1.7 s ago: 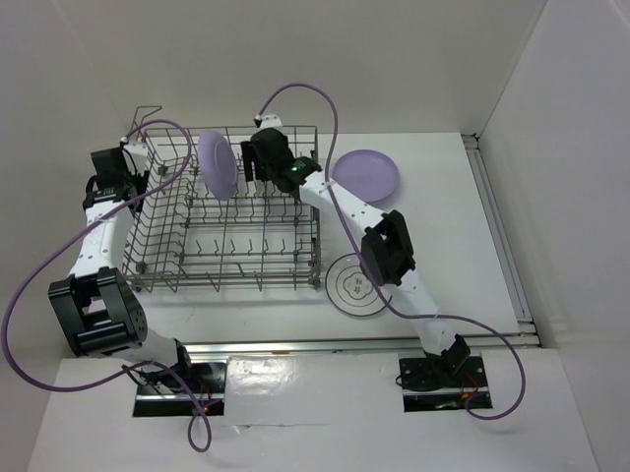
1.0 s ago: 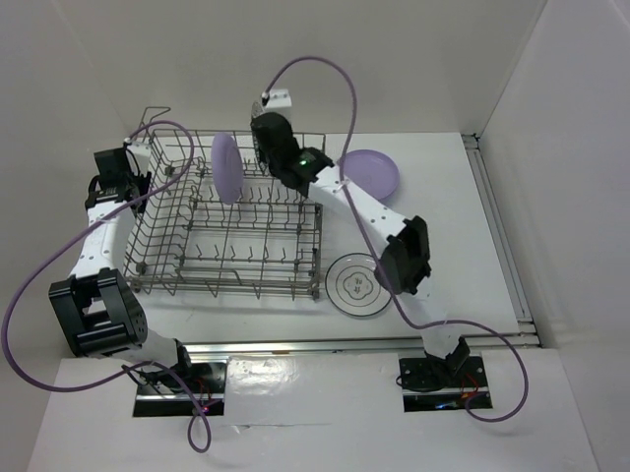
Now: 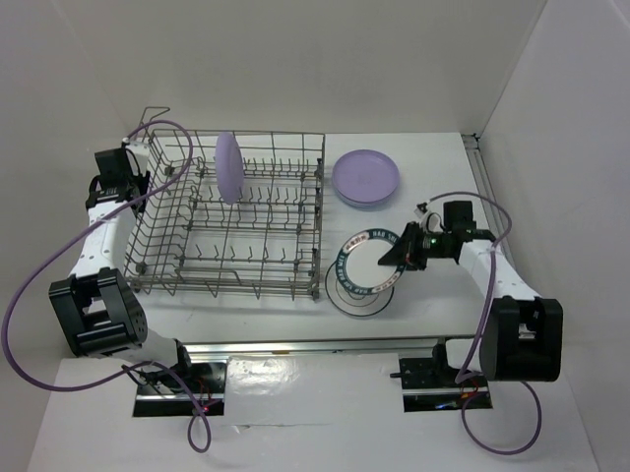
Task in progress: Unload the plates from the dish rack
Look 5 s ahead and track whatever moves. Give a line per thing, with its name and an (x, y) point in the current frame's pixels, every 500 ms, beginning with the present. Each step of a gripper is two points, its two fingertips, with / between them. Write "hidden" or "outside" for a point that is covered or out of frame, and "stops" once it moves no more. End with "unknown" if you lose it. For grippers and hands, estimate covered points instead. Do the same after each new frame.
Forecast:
white plate with dark green rim: (370, 262) (363, 272) (357, 281) stops
robot's right gripper: (379, 261)/(381, 262) (370, 275)/(372, 276) (365, 278)/(372, 283) (362, 274)/(387, 287) (362, 279)/(394, 290) (361, 284)/(393, 294) (366, 254)/(399, 265) (229, 147)/(267, 142) (205, 175)/(238, 165) (218, 184)/(236, 179) (223, 181)/(237, 177)

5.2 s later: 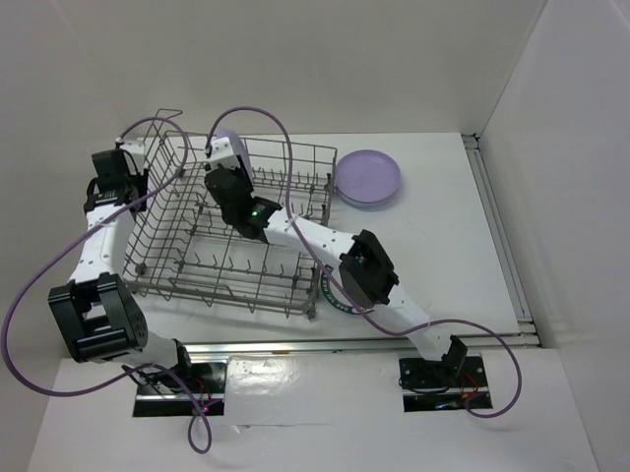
purple plate: (233, 163) (210, 135) (253, 111) (345, 134) (368, 169) (365, 174) stops
gray wire dish rack: (232, 220) (228, 221) (220, 217) (209, 210) stops
robot's left gripper: (116, 200)/(136, 201) (115, 201)/(132, 201) (108, 206)/(124, 201) (94, 209)/(110, 203) (87, 198)/(104, 195) stops
robot's right gripper: (225, 172)/(239, 168) (227, 127)/(228, 127) (288, 103)/(289, 103) (393, 137)/(393, 137) (401, 171)/(402, 171) (396, 180)/(396, 180) (382, 168)/(398, 174) (390, 166)/(409, 173) (416, 166)/(418, 166) (410, 177)/(410, 177) (409, 179)/(409, 179)

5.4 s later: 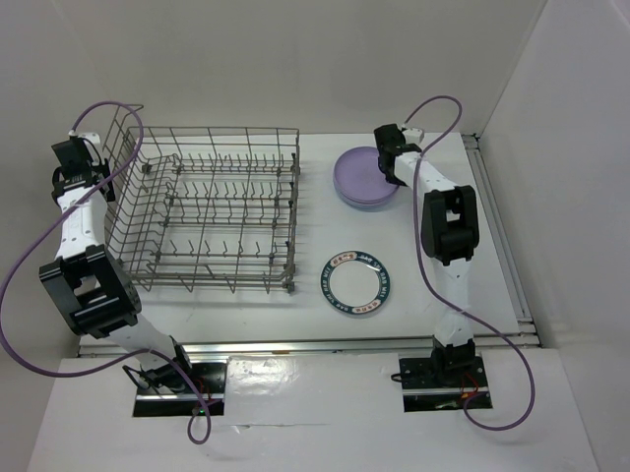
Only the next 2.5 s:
robot's left gripper: (87, 198)/(104, 195) (87, 198)/(104, 195) (87, 198)/(104, 196) (81, 203)/(119, 198) (71, 198)/(116, 197) (93, 233)/(136, 235)
robot's right gripper: (408, 183)/(408, 183) (407, 188)/(407, 188) (400, 164)/(425, 172) (437, 170)/(468, 187) (463, 180)/(497, 201) (464, 189)/(500, 211)

